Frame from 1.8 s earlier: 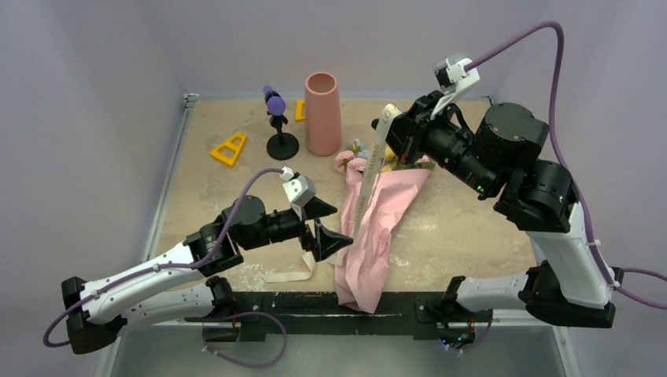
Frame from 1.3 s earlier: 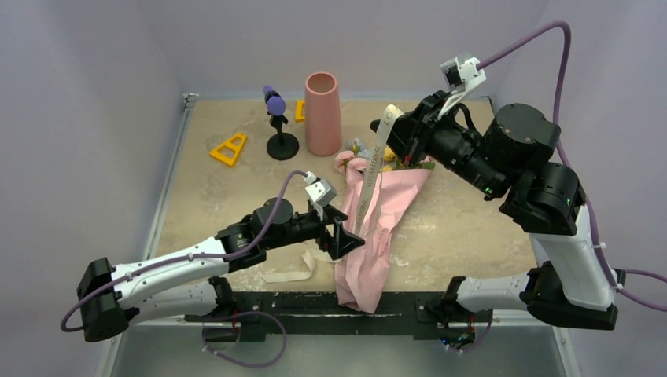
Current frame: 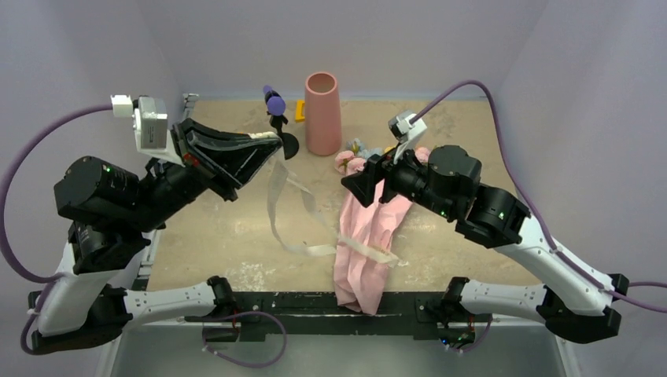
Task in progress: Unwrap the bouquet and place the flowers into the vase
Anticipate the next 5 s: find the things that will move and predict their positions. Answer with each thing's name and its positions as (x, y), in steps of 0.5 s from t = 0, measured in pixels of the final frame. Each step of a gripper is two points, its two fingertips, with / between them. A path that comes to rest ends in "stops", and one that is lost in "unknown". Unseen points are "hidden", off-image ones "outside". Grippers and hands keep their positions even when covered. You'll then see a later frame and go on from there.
cream ribbon: (302, 217) (330, 211) (346, 208) (357, 211) (399, 181) (450, 147) (471, 157) (461, 196) (461, 198) (469, 200) (474, 199)
robot's left gripper: (283, 137)/(283, 137) (326, 133)/(326, 133) (343, 125)/(343, 125) (342, 126)/(342, 126) (299, 133)/(324, 162) (249, 165)/(277, 182) (260, 199)/(286, 206) (263, 219)/(287, 222) (272, 224)/(298, 225) (274, 227)/(299, 228) (282, 233)/(307, 233)
robot's right gripper: (344, 178)/(365, 163) (337, 194)/(355, 171) (326, 194)/(344, 170) (327, 179)/(332, 175) (373, 140)/(373, 140) (504, 65)/(504, 65) (527, 104)/(527, 104) (498, 164)/(498, 164) (492, 185)/(494, 186) (487, 170)/(507, 186) (454, 142)/(477, 154)

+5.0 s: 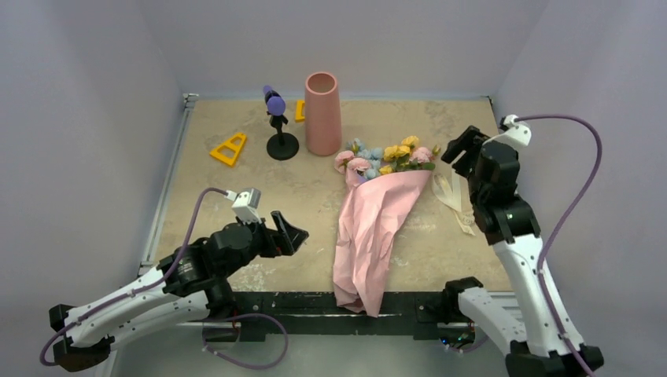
pink and purple wrapping paper: (371, 232) (371, 232) (371, 233) (372, 234) (372, 235) (372, 235) (372, 235) (372, 236) (372, 237) (378, 245) (382, 250)
robot's left gripper: (282, 233)/(307, 233) (283, 248)/(306, 243) (284, 253)/(307, 248) (285, 256)/(308, 251) (287, 258)/(310, 253) (291, 258)/(314, 253) (328, 239)/(349, 241) (340, 235)/(360, 236) (361, 235)/(373, 235) (406, 229)/(415, 235) (410, 243)/(421, 251)
robot's right gripper: (452, 142)/(476, 154) (359, 215)/(387, 204) (351, 226)/(378, 214) (359, 230)/(383, 218) (392, 225)/(399, 223) (388, 231)/(412, 224) (380, 227)/(406, 222) (383, 227)/(410, 223) (387, 225)/(412, 221) (398, 212)/(422, 208) (406, 207)/(428, 203)

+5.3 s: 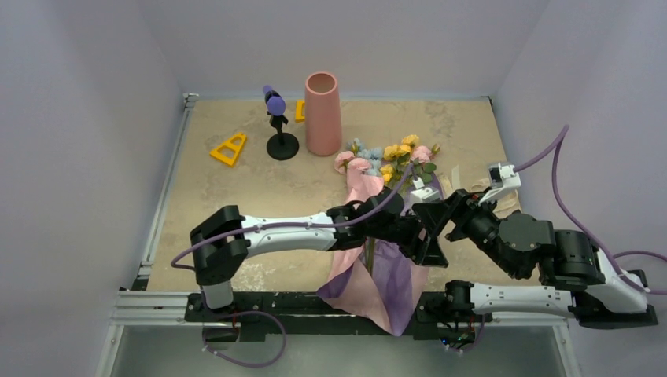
pink and purple wrapping paper: (384, 252) (384, 253) (379, 255) (367, 254) (362, 254) (363, 255) stops
robot's left gripper: (435, 253)/(447, 264) (399, 253)/(414, 268) (363, 243)/(383, 255) (310, 231)/(336, 235) (285, 244)/(311, 244) (289, 249)/(313, 249) (282, 251)/(306, 249) (283, 235)/(305, 234) (314, 240)/(336, 243) (313, 244)/(335, 246) (316, 232)/(337, 233)
robot's right gripper: (413, 203)/(435, 200) (416, 202)/(436, 198) (400, 207)/(423, 202) (383, 214)/(407, 208) (356, 223)/(380, 217) (399, 227)/(408, 229) (412, 232)/(428, 240) (408, 203)/(424, 211) (391, 211)/(406, 217) (396, 217)/(407, 222) (398, 203)/(405, 207)

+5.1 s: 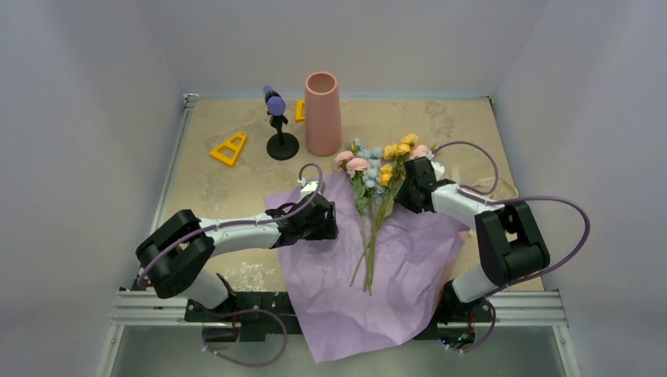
robot's left gripper: (316, 230)/(337, 230) (311, 224)/(332, 224) (269, 210)/(297, 201) (255, 215)/(279, 203) (265, 209)/(280, 201) (273, 202)/(273, 202) (262, 192)/(262, 192) (276, 192)/(277, 191) (326, 232)/(326, 232) (369, 226)/(371, 226) (427, 259)/(429, 259)
robot's right gripper: (399, 200)/(407, 205) (418, 182)/(432, 190) (413, 198)/(429, 203) (408, 205)/(423, 209) (407, 203)/(422, 207) (408, 199)/(423, 202) (409, 199)/(424, 202) (409, 201)/(424, 203) (412, 215)/(427, 217) (426, 229)/(439, 223) (427, 229)/(439, 223)

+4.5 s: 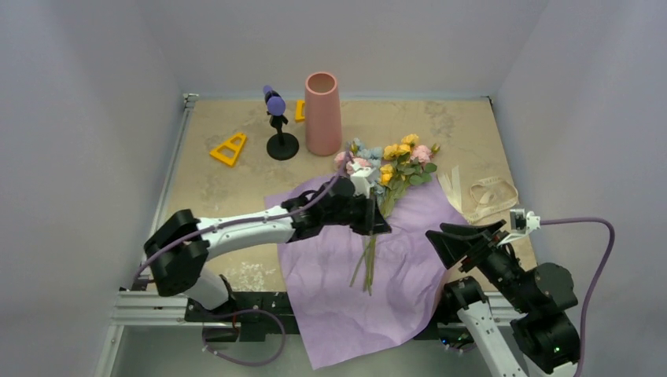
yellow flower stem: (390, 185) (390, 185) (390, 185) (390, 185) (390, 185) (390, 185) (390, 185) (391, 184) (396, 174) (390, 163) (374, 150)
robot's left gripper: (388, 228)/(390, 229) (431, 264)/(433, 265) (444, 279)/(446, 280) (382, 227)/(389, 229) (317, 223)/(334, 223) (304, 224)/(320, 223) (299, 235)/(314, 233) (298, 236)/(314, 234) (298, 237)/(314, 235) (298, 236)/(314, 234) (309, 204)/(327, 211)
robot's right gripper: (428, 229)/(441, 222) (427, 229)/(439, 223) (428, 230)/(440, 224) (421, 223)/(434, 219) (405, 213)/(422, 215) (384, 210)/(401, 210) (375, 215)/(388, 218) (376, 218)/(380, 219) (384, 211)/(384, 211) (398, 204)/(398, 205) (387, 208)/(387, 208)

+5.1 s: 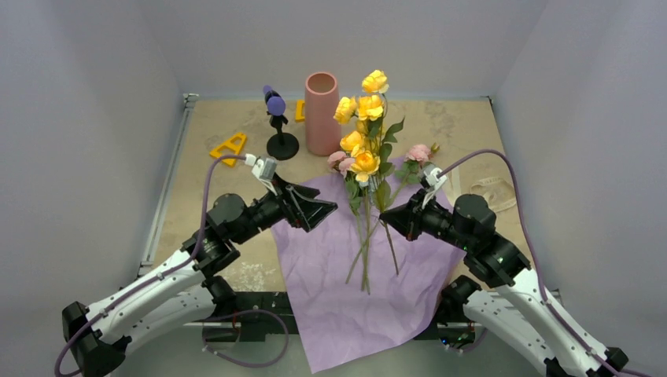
yellow flower stem: (370, 146) (350, 153) (336, 155) (323, 124) (311, 91) (301, 53) (295, 10) (297, 9) (299, 8) (310, 34) (311, 45)
robot's left gripper: (320, 191)/(336, 203) (350, 188)/(359, 207) (347, 178)/(356, 192) (350, 180)/(352, 183) (347, 170)/(348, 171) (304, 68)/(307, 69) (296, 7)/(299, 7) outside (302, 12)/(305, 13) (315, 60)/(317, 60) (309, 63)/(321, 65)
robot's right gripper: (382, 214)/(382, 214) (369, 225)/(369, 225) (357, 229)/(357, 229) (356, 229)/(356, 229) (359, 228)/(371, 211) (376, 226)/(388, 211) (375, 234)/(387, 220) (373, 236)/(385, 223) (376, 233)/(389, 220) (381, 230)/(395, 217) (382, 231)/(396, 217)

